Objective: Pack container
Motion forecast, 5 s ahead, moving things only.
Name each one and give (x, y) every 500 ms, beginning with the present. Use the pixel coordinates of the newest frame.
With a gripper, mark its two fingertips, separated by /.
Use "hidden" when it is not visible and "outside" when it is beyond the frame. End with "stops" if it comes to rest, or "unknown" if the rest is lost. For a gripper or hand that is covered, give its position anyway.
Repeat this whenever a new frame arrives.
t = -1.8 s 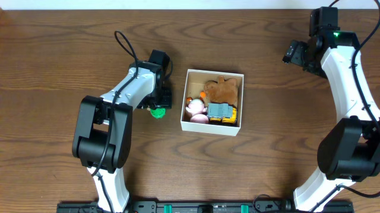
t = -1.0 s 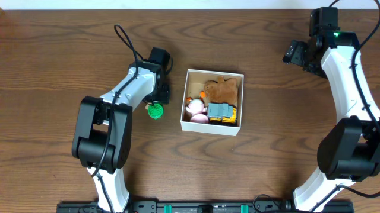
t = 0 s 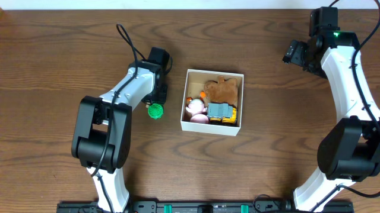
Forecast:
white rattle drum with wooden handle: (151, 84) (150, 83) (150, 83) (150, 79) (160, 76) (185, 75) (192, 79) (195, 84) (197, 88) hidden (194, 93)
left gripper: (148, 96)/(155, 98) (145, 95)/(152, 97) (145, 95)/(152, 96) (146, 92)/(153, 92) (155, 88)/(162, 89) (179, 86)/(185, 88) (186, 88)/(193, 90) (190, 91)/(196, 94) (192, 94)/(200, 97) (185, 92)/(200, 97) (164, 87)/(182, 90)

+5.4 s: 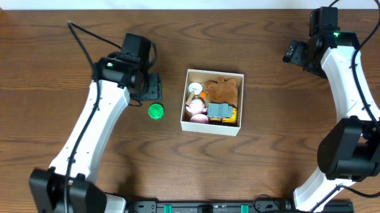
green round ribbed toy: (156, 111) (156, 111) (156, 111) (156, 111) (156, 111) (156, 112) (154, 109) hidden hidden (199, 73) hidden
left gripper: (138, 93)/(156, 94) (140, 100)/(162, 100) (140, 104)/(166, 105) (140, 108)/(167, 108) (141, 110)/(167, 110) (146, 111)/(165, 111) (146, 108)/(162, 108) (154, 89)/(171, 90) (172, 74)/(189, 78) (190, 78)/(205, 83) (173, 80)/(192, 84)

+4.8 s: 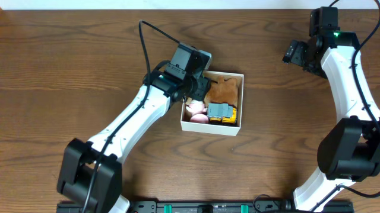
left gripper: (189, 84)/(204, 89) (150, 74)/(174, 76) (112, 64)/(144, 62) (89, 66)/(126, 63) (73, 92)/(118, 90) (59, 114)/(109, 112) (80, 115)/(120, 113) (92, 114)/(128, 113) (94, 116)/(130, 115) (96, 118)/(131, 117) (97, 120)/(132, 118)

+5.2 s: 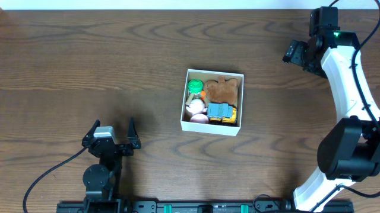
right gripper: (286, 60)/(321, 73) (286, 60)/(321, 73) (286, 54)/(321, 67) (298, 42)/(343, 47) (298, 60)/(343, 62) (290, 98)/(328, 99) (284, 109)/(321, 110) (280, 114)/(315, 114) (275, 118)/(309, 118) stops

